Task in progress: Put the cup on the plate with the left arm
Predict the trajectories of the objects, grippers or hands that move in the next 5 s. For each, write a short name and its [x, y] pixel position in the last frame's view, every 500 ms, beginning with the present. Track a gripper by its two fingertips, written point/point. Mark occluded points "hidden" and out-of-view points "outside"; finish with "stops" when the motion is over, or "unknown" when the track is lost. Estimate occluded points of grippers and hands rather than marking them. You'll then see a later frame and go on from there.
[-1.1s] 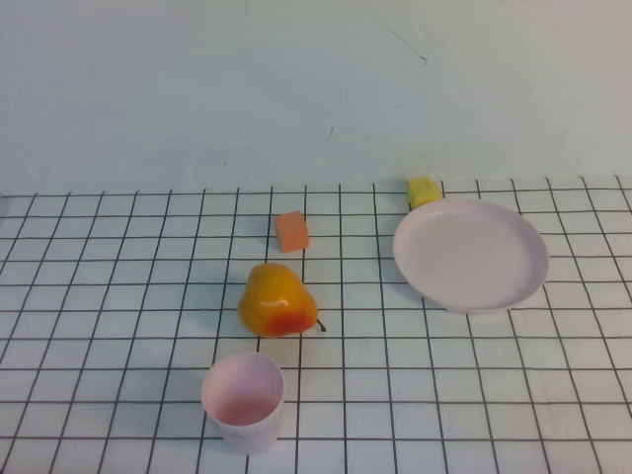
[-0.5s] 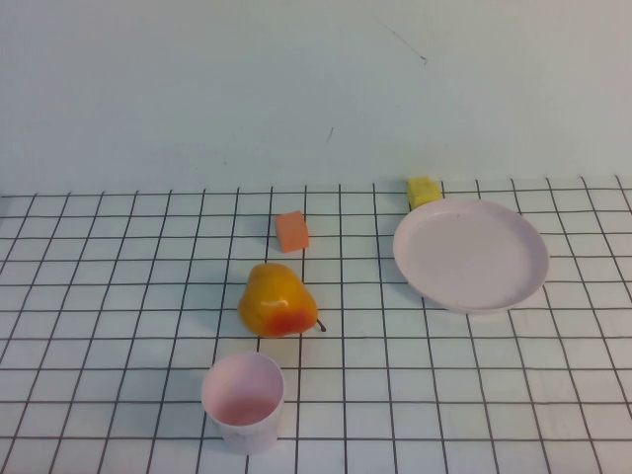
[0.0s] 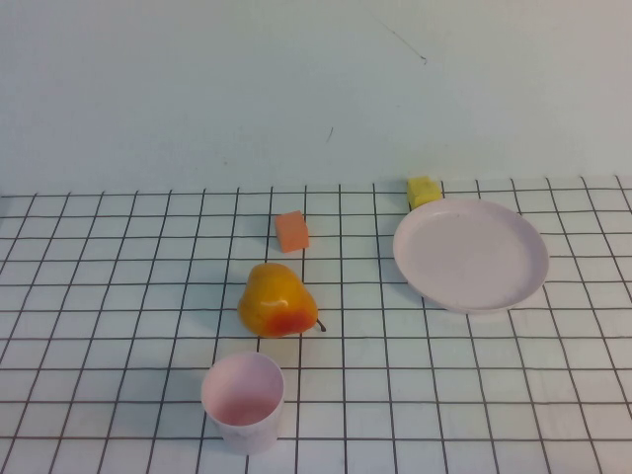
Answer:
pink cup: [243, 403] [243, 403] [243, 403] [243, 403] [247, 400] [251, 397] [256, 394] [377, 301] [470, 229] stops
black robot gripper: outside outside outside outside outside outside [269, 370]/[229, 383] [391, 288]/[348, 294] [486, 226]/[442, 226] [491, 226]/[449, 227] [488, 232]/[448, 232]

